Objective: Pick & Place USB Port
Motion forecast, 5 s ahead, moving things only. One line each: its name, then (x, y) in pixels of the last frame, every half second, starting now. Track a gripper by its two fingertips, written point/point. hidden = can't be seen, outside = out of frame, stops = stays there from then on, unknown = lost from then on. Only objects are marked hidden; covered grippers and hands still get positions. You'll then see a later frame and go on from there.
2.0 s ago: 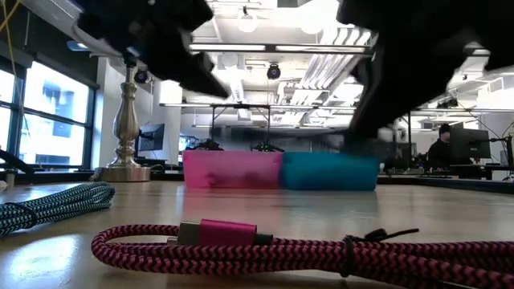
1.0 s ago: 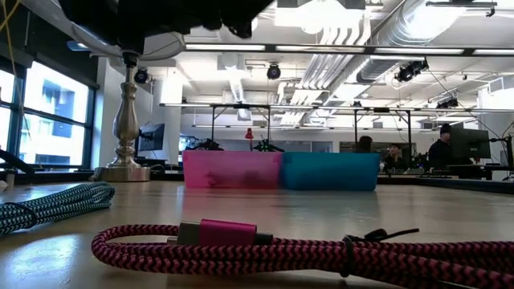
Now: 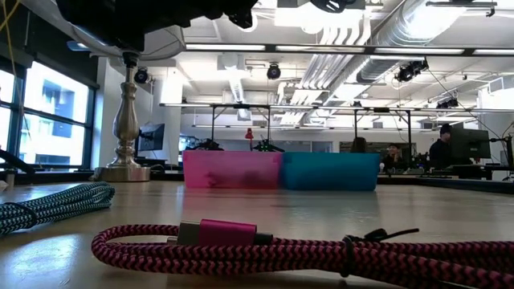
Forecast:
dark braided USB cable: (329, 2) (323, 3) (273, 43) (226, 111) (219, 141) (221, 150) (228, 160) (235, 170) (238, 174) stops
robot's left gripper: outside outside (279, 35)/(280, 35) (232, 111)/(232, 111) (224, 140)/(225, 139) (246, 105)/(250, 100) outside outside outside outside outside
robot's right gripper: outside outside outside (310, 10)/(311, 3) (303, 20)/(304, 13) (305, 25)/(305, 18) (316, 45)/(314, 39) (340, 32)/(328, 39) outside/(351, 8) outside/(368, 28) (414, 27)/(368, 85)

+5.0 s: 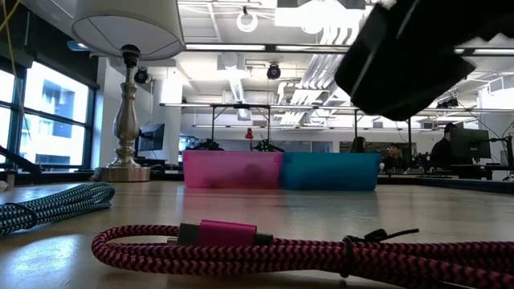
pink braided USB cable: (317, 254) (317, 254) (319, 255) (320, 256) (309, 249) (259, 228) hidden hidden hidden hidden hidden
robot's left gripper: outside (112, 5)/(98, 1) (109, 7)/(94, 2) (105, 16)/(86, 12) (117, 20)/(100, 21) (129, 12)/(118, 12) (131, 7)/(121, 5) outside outside outside outside
robot's right gripper: (414, 27)/(368, 85) (449, 102)/(402, 133) outside/(490, 153) outside outside/(499, 263) (406, 212)/(406, 212) (350, 3)/(350, 3) outside outside outside outside

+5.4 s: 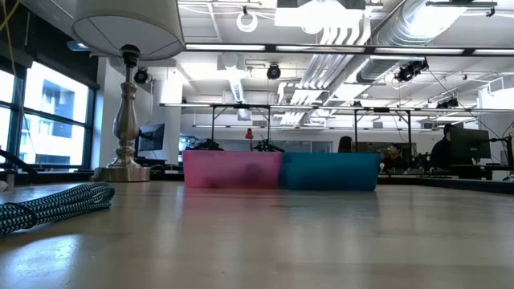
pink braided USB cable: hidden hidden hidden (254, 3) (243, 44) (228, 108) (226, 144) (212, 151) (199, 155) stops
robot's left gripper: outside outside outside outside (237, 56)/(237, 56) (236, 120)/(236, 119) (235, 138)/(237, 134) (250, 124)/(251, 118) (275, 78)/(273, 69) outside outside

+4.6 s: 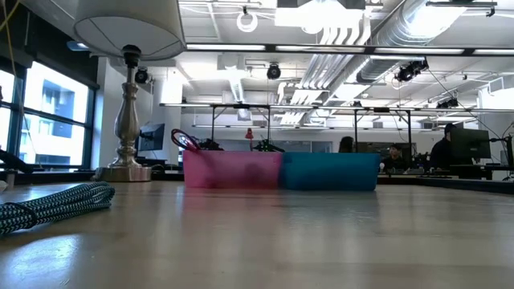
beige USB cable: (1, 186) (1, 186) (1, 186) (1, 186) (1, 186) (1, 186) (6, 156) hidden hidden (138, 1) (148, 1)
robot's left gripper: outside outside outside outside outside outside outside (31, 4)/(22, 2) outside outside outside

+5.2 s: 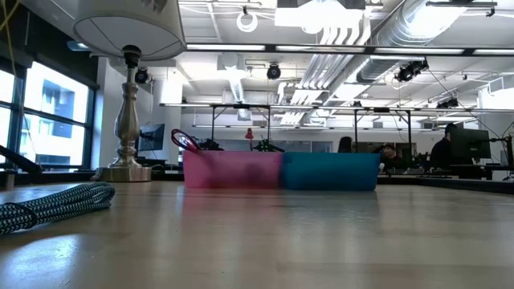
beige USB cable: (154, 2) (161, 3) (164, 5) (162, 3) (155, 2) (176, 3) (213, 11) (296, 38) (310, 75) (327, 105) (339, 139)
robot's right gripper: outside outside outside outside outside outside outside (304, 41)/(305, 41) (315, 86)/(316, 86) (324, 97)/(325, 98) (336, 136)/(340, 134)

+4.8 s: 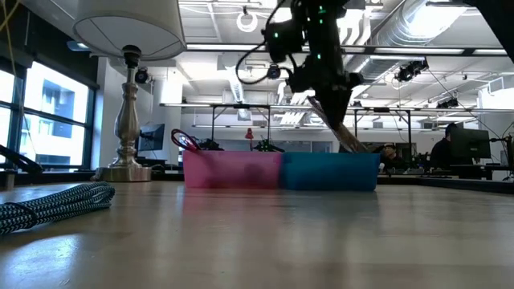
beige USB cable: (341, 132) (337, 150) (332, 167) (329, 178) stops
robot's left gripper: outside outside outside outside outside outside (96, 6)/(66, 15) (132, 14)/(103, 21) (155, 18)/(118, 26) (111, 4)/(31, 11) (50, 34)/outside
robot's right gripper: (340, 127)/(341, 126) (317, 138)/(321, 137) (303, 82)/(307, 83) (310, 6)/(310, 9) outside outside outside outside outside outside outside

